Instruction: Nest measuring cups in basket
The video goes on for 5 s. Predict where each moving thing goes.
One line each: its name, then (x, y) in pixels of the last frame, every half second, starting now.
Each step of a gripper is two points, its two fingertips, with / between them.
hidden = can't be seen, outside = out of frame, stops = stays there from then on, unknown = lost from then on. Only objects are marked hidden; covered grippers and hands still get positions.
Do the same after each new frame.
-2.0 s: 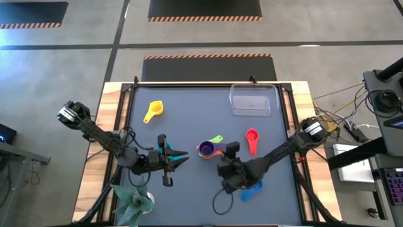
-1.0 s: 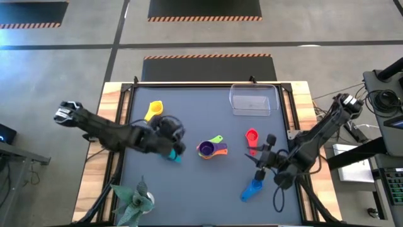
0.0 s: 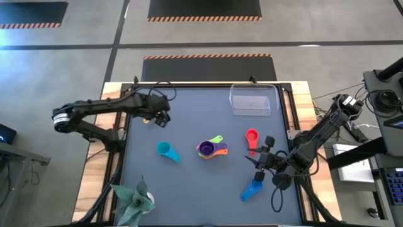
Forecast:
yellow measuring cup: (154, 110) hidden (156, 110) (160, 109) (162, 109) (170, 111) (189, 115) (208, 115) (215, 116) stops
robot's left gripper: (150, 112)/(159, 117) (148, 116)/(157, 120) (148, 115)/(156, 120) (149, 116)/(157, 120) (154, 117)/(158, 119) (164, 118)/(168, 120) (185, 125)/(188, 128) (206, 122)/(210, 125) stops
robot's right gripper: (245, 156)/(247, 151) (245, 156)/(247, 151) (245, 156)/(247, 151) (245, 155)/(247, 150) (245, 155)/(247, 150) (245, 155)/(247, 150) (246, 147)/(249, 143) (235, 146)/(237, 141) (238, 133)/(239, 128) (235, 126)/(236, 122) (224, 121)/(227, 117)

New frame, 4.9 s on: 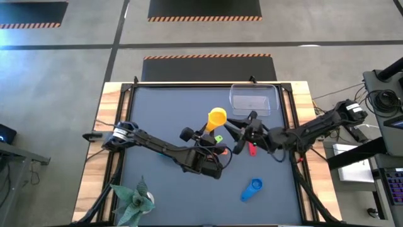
yellow measuring cup: (216, 119) (215, 118) (215, 120) (218, 130) (220, 140) (221, 147) (220, 150) (221, 149) (218, 148) (212, 149) (211, 149)
robot's left gripper: (208, 123)/(212, 126) (208, 124)/(212, 127) (208, 127)/(213, 130) (209, 128)/(217, 134) (199, 136)/(207, 143) (205, 153)/(208, 157) (223, 172)/(223, 173) (203, 158)/(203, 158) (198, 152)/(198, 152) stops
robot's right gripper: (225, 123)/(227, 119) (224, 117)/(226, 113) (224, 115)/(224, 115) (224, 117)/(224, 117) (228, 131)/(228, 131) (226, 138)/(226, 138) (224, 142)/(224, 142) (224, 141)/(224, 141) (216, 139)/(216, 139) (207, 139)/(207, 139) (207, 139)/(207, 139)

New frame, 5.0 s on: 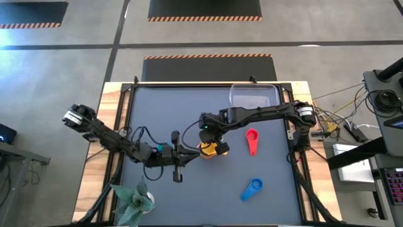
teal measuring cup: (167, 151) (167, 151) (167, 151) hidden hidden hidden hidden hidden hidden hidden (164, 139)
robot's left gripper: (200, 154)/(200, 154) (201, 154)/(201, 155) (201, 154)/(201, 154) (203, 147)/(203, 147) (180, 136)/(183, 142) (168, 146)/(171, 154) (163, 149)/(166, 157) (162, 150)/(165, 156) (169, 147)/(169, 147) (172, 144)/(172, 145) (160, 146)/(163, 151)
robot's right gripper: (207, 139)/(207, 139) (211, 137)/(208, 130) (231, 135)/(230, 128) (247, 148)/(246, 141) (249, 148)/(247, 141) (249, 148)/(247, 141) (248, 148)/(247, 141) (246, 150)/(245, 143) stops

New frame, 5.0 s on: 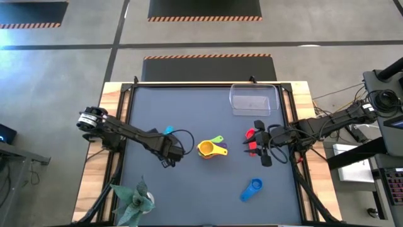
teal measuring cup: (164, 139) (161, 139) (173, 134) (195, 138) (212, 141) (210, 143) stops
robot's left gripper: (160, 146)/(163, 151) (160, 147)/(161, 149) (175, 144)/(176, 145) (198, 150)/(197, 150) (206, 151)/(206, 151) (207, 150)/(205, 154) (203, 144)/(202, 152) (215, 144)/(216, 150) (210, 140)/(212, 145) stops
robot's right gripper: (244, 150)/(243, 144) (244, 150)/(243, 144) (244, 150)/(243, 144) (244, 150)/(243, 144) (245, 151)/(244, 144) (245, 151)/(244, 144) (246, 142)/(247, 136) (256, 137)/(259, 133) (256, 132)/(259, 129) (255, 132)/(259, 129) (252, 130)/(252, 130)

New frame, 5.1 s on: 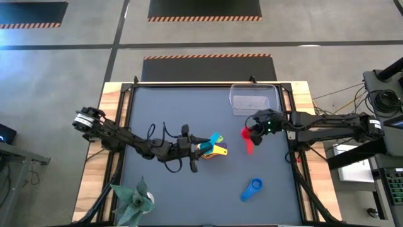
red measuring cup: (248, 139) (235, 133) (220, 140) (216, 143) (213, 145) stops
robot's left gripper: (211, 140)/(212, 146) (208, 138)/(209, 144) (188, 133)/(189, 138) (187, 132)/(187, 137) (187, 131)/(188, 137) (187, 132)/(189, 137) (189, 121)/(191, 125) (209, 122)/(211, 128) (210, 123)/(212, 129) (210, 130)/(210, 137) (211, 133)/(211, 139)
robot's right gripper: (249, 128)/(249, 128) (234, 120)/(234, 120) (214, 133)/(214, 133) (206, 139)/(206, 138) (206, 141)/(205, 137) (225, 150)/(223, 143) (246, 161)/(247, 154) (252, 163)/(254, 157) (252, 164)/(255, 159) (251, 165)/(256, 161) (249, 166)/(253, 162)

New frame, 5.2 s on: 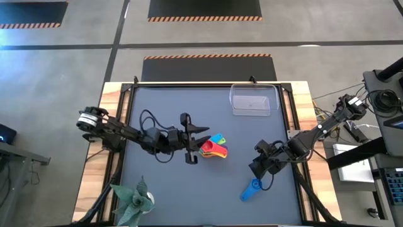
blue measuring cup: (253, 189) (253, 189) (253, 189) (253, 189) (253, 189) (253, 189) (254, 189) (256, 186) (252, 173) (248, 165) (249, 164)
robot's left gripper: (209, 128)/(210, 135) (210, 132)/(211, 138) (212, 127)/(213, 133) (213, 127)/(215, 133) (213, 126)/(215, 132) (199, 119)/(201, 125) stops
robot's right gripper: (250, 166)/(253, 162) (250, 169)/(254, 165) (250, 165)/(253, 161) (252, 164)/(256, 160) (252, 168)/(257, 164) (262, 186)/(267, 182) (261, 189)/(266, 186) (264, 180)/(265, 179) (253, 163)/(253, 163) (248, 152)/(249, 150) (248, 162)/(254, 156)

